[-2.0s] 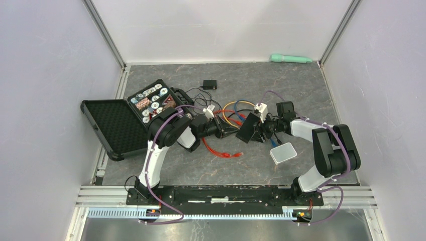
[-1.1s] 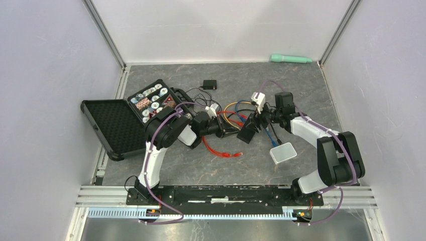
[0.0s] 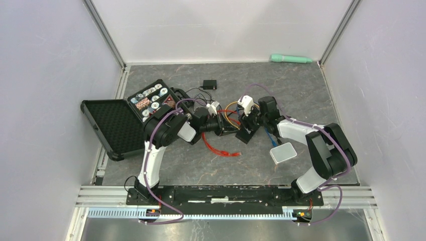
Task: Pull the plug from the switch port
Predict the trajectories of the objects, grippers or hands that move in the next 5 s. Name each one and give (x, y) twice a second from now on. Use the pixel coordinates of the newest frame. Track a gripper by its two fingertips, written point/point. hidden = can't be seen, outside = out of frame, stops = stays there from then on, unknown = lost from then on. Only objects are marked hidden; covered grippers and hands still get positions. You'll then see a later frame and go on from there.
yellow ethernet cable: (239, 111) (240, 110) (241, 109) (242, 109) (242, 108) (242, 108) (243, 107) (244, 108) (245, 108) (246, 108) (248, 107)
robot's right gripper: (241, 126)/(247, 118) (240, 127)/(245, 120) (240, 131)/(247, 119) (240, 135)/(245, 122) (242, 134)/(247, 121) (244, 133)/(249, 120) (246, 131)/(253, 119) (246, 132)/(252, 119) (247, 131)/(254, 119) (250, 133)/(256, 121) (253, 137)/(257, 124)

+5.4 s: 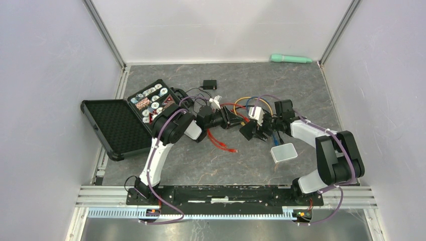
black network switch: (252, 128) (253, 131) (255, 133) (254, 136) stops
robot's left gripper: (242, 122)/(244, 120) (244, 124)/(245, 123) (244, 126)/(245, 126) stops

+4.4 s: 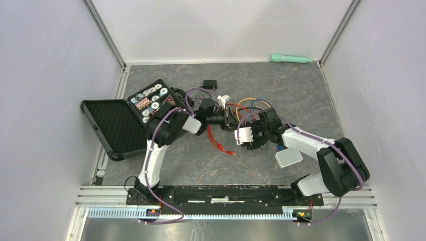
yellow ethernet cable: (253, 108) (253, 108) (253, 108) (252, 108) (250, 108) (244, 107) (239, 98) (237, 73) (235, 48) (239, 63) (243, 79)
robot's left gripper: (243, 128)/(244, 128) (242, 127)/(243, 127) (240, 127)/(241, 127) (241, 126)/(241, 125) (236, 124)/(237, 124) (230, 124)/(231, 124) (220, 116)/(220, 116) (206, 80)/(206, 80) (221, 52)/(221, 52) (239, 73)/(239, 72) (233, 86)/(235, 84)

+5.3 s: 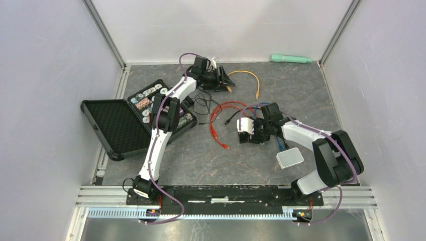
black network switch: (253, 136) (254, 138) (255, 140) (253, 141) (250, 142) (250, 142) (246, 141) stops
red ethernet cable: (228, 117) (228, 120) (228, 126) (227, 128) (227, 126) (228, 124) (226, 120) stops
red ethernet cable: (225, 126) (225, 128) (226, 134) (225, 135) (224, 134) (224, 131) (222, 127) stops
robot's left gripper: (229, 90)/(234, 86) (223, 85)/(233, 81) (215, 89)/(227, 89) (221, 121)/(231, 121) (228, 127)/(237, 125) (231, 130)/(241, 129) (224, 124)/(236, 126) (218, 123)/(230, 128) (219, 136)/(232, 139) (222, 140)/(235, 145) (230, 127)/(242, 132)
robot's right gripper: (252, 141)/(252, 128) (255, 142)/(253, 129) (257, 142)/(252, 130) (252, 143)/(248, 130) (250, 146)/(248, 132) (248, 148)/(248, 134) (242, 145)/(245, 133) (241, 147)/(245, 130) (256, 143)/(262, 127) (258, 139)/(261, 126) (258, 144)/(262, 128)

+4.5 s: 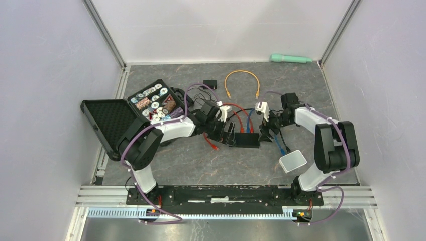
black network switch: (244, 140) (244, 140) (245, 138) (248, 136) (250, 134) stops
red ethernet cable: (225, 119) (225, 119) (226, 129) (229, 143) (231, 158) (231, 159) (231, 157) (231, 156) (229, 156) (230, 156) (233, 158)
red ethernet cable: (221, 127) (221, 127) (225, 135) (232, 148) (238, 161) (239, 162) (238, 160) (238, 159) (236, 159) (238, 159) (245, 160)
blue ethernet cable: (266, 126) (266, 126) (264, 125) (262, 123) (259, 122) stops
small white box: (293, 161) (293, 161) (293, 158) (292, 152) (292, 147) (292, 145) stops
robot's left gripper: (222, 140)/(235, 144) (231, 127)/(243, 132) (233, 134)/(243, 138) (236, 139)/(245, 140) (246, 147)/(255, 148) (246, 146)/(255, 148) (239, 132)/(249, 135) (234, 132)/(244, 135) (234, 135)/(244, 137) (237, 136)/(246, 136) (241, 138)/(249, 137)
robot's right gripper: (258, 139)/(261, 126) (258, 145)/(262, 129) (257, 148)/(263, 134) (259, 139)/(267, 126) (256, 130)/(263, 118) (257, 126)/(263, 113) (255, 130)/(264, 116) (250, 143)/(259, 131) (247, 147)/(256, 135) (246, 140)/(253, 129) (247, 138)/(255, 129)

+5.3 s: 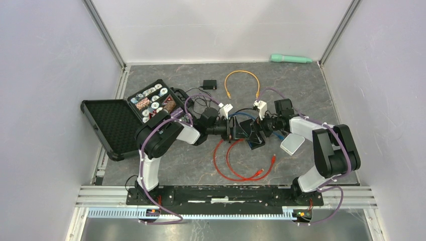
red ethernet cable: (234, 159) (235, 159) (236, 159) (236, 159) (238, 160) (241, 161) (243, 162) stops
red ethernet cable: (247, 160) (248, 160) (248, 160) (248, 160) (251, 160) (253, 162) stops
robot's left gripper: (241, 139)/(249, 137) (242, 139)/(250, 138) (243, 138)/(251, 136) (243, 136)/(250, 135) (242, 134)/(249, 132) (238, 129)/(246, 128) (239, 126)/(244, 126) (241, 130)/(245, 129) stops

